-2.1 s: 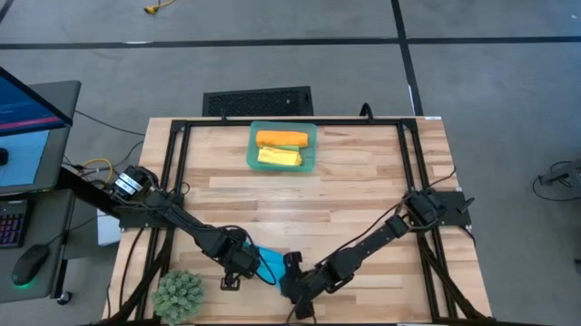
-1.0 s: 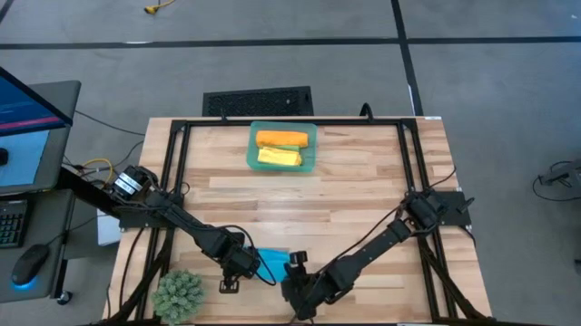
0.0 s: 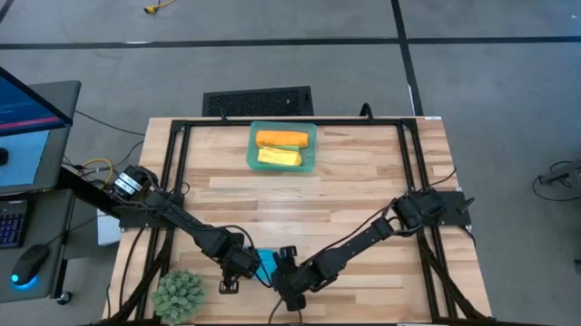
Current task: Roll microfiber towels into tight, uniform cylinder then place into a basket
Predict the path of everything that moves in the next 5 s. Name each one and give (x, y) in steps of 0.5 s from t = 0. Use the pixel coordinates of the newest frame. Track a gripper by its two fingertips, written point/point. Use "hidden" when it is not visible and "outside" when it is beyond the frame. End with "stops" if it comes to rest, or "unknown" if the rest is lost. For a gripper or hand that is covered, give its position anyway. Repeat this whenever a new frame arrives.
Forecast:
blue microfiber towel: (260, 266) (257, 275) (255, 284) (249, 287) (247, 287) (249, 280) stops
robot's left gripper: (237, 272)/(237, 273) (233, 273)/(233, 274) (223, 286)/(222, 287) (224, 285)/(224, 285) (221, 292)/(221, 293) (224, 290)/(225, 290) (227, 287)/(228, 288) (224, 276)/(227, 285) (222, 271)/(223, 282) (223, 277)/(222, 288) (234, 293)/(231, 304)
robot's right gripper: (278, 286)/(276, 270) (276, 278)/(275, 269) (268, 308)/(268, 306) (271, 304)/(271, 303) (271, 310)/(271, 309) (274, 290)/(274, 289) (275, 286)/(276, 285) stops

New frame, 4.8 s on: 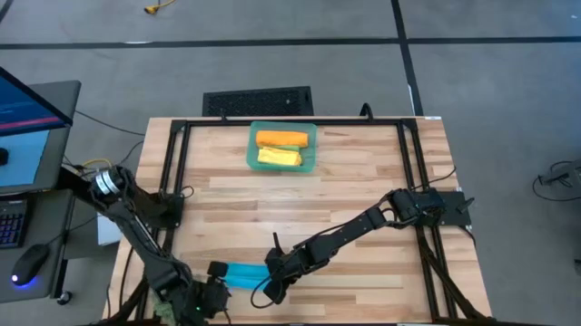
robot's left gripper: (231, 298)/(227, 309) (237, 282)/(235, 292) (240, 269)/(239, 279) stops
robot's right gripper: (275, 285)/(276, 284) (275, 285)/(276, 284) (275, 287)/(276, 285) (270, 289)/(272, 287) (267, 288)/(268, 285) (267, 289)/(269, 285) (269, 295)/(273, 286) (278, 282)/(279, 270) (274, 287)/(275, 274) (272, 283)/(276, 266) (273, 288)/(279, 274)

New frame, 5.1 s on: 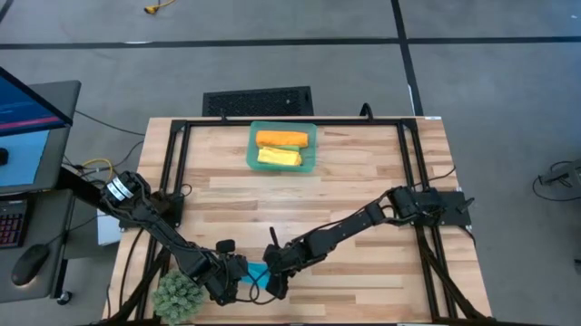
blue microfiber towel: (251, 274) (251, 274) (251, 274) (251, 273) (251, 273) (251, 274) (251, 274) (251, 276) (251, 277) (254, 251) (261, 213)
robot's left gripper: (238, 268)/(238, 278) (239, 268)/(239, 278) (231, 267)/(230, 278) (216, 247)/(216, 257) (233, 252)/(234, 262) (233, 252)/(234, 263) (232, 260)/(234, 274) (239, 271)/(239, 281) (237, 277)/(237, 279) (244, 254)/(244, 255) (251, 224)/(251, 225)
robot's right gripper: (273, 288)/(279, 275) (277, 283)/(278, 282) (277, 283)/(278, 282) (277, 282)/(277, 280) (276, 282)/(277, 280) (276, 281)/(276, 280) (276, 281)/(276, 279) (276, 281)/(277, 280) (277, 280)/(277, 278) (281, 253)/(282, 251) (287, 223)/(287, 222)

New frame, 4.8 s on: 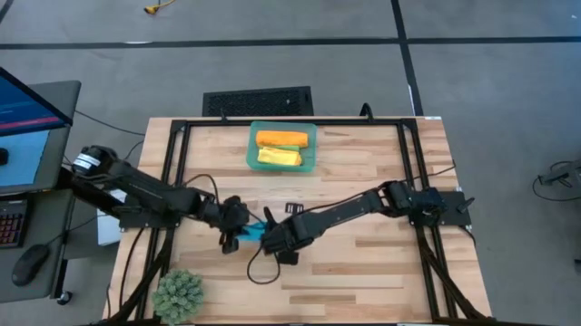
blue microfiber towel: (258, 232) (267, 184) (271, 144) (274, 137) (278, 142) stops
robot's left gripper: (249, 235)/(249, 236) (260, 195)/(260, 196) (259, 141)/(259, 143) (263, 128)/(264, 129) (263, 142)/(264, 143) (266, 141)/(266, 141) (264, 141)/(264, 142) (262, 141)/(264, 143) (259, 137)/(264, 144) stops
robot's right gripper: (286, 234)/(286, 233) (287, 194)/(287, 192) (294, 137)/(294, 136) (298, 129)/(298, 128) (298, 150)/(298, 149) (302, 144)/(302, 143) (299, 142)/(299, 141) (298, 147)/(299, 143) (301, 142)/(304, 134) (302, 140)/(305, 132) (288, 144)/(290, 139)

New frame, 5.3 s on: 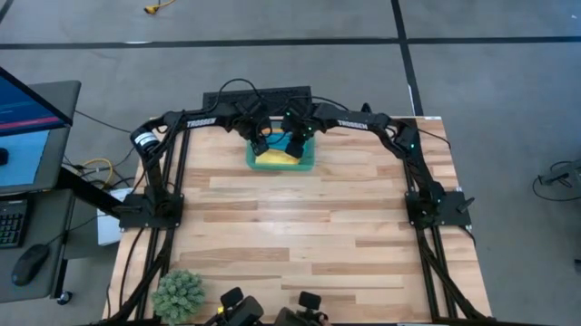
robot's left gripper: (259, 135)/(263, 143) (249, 130)/(253, 138) (245, 123)/(250, 132) (260, 129)/(263, 138) (260, 134)/(263, 143) (259, 134)/(262, 142) (253, 140)/(256, 150) (238, 169)/(239, 179) (228, 192)/(227, 194) (222, 200)/(221, 200) (220, 203)/(220, 203)
robot's right gripper: (292, 142)/(294, 138) (293, 140)/(293, 140) (288, 139)/(289, 137) (288, 144)/(288, 143) (288, 146)/(290, 142) (295, 139)/(298, 131) (306, 162)/(308, 155) (314, 176)/(315, 168) (326, 187)/(326, 179) (332, 179)/(333, 170) (336, 166)/(337, 159)

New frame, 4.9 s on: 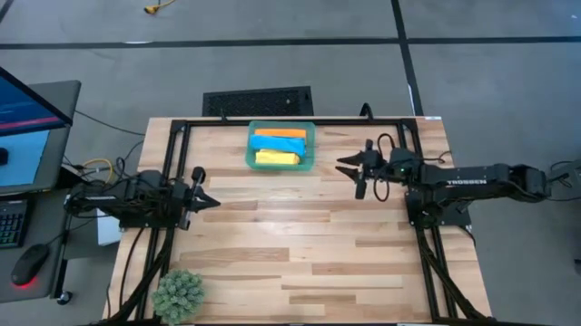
robot's right gripper: (335, 167)/(337, 159) (342, 172)/(343, 165) stops

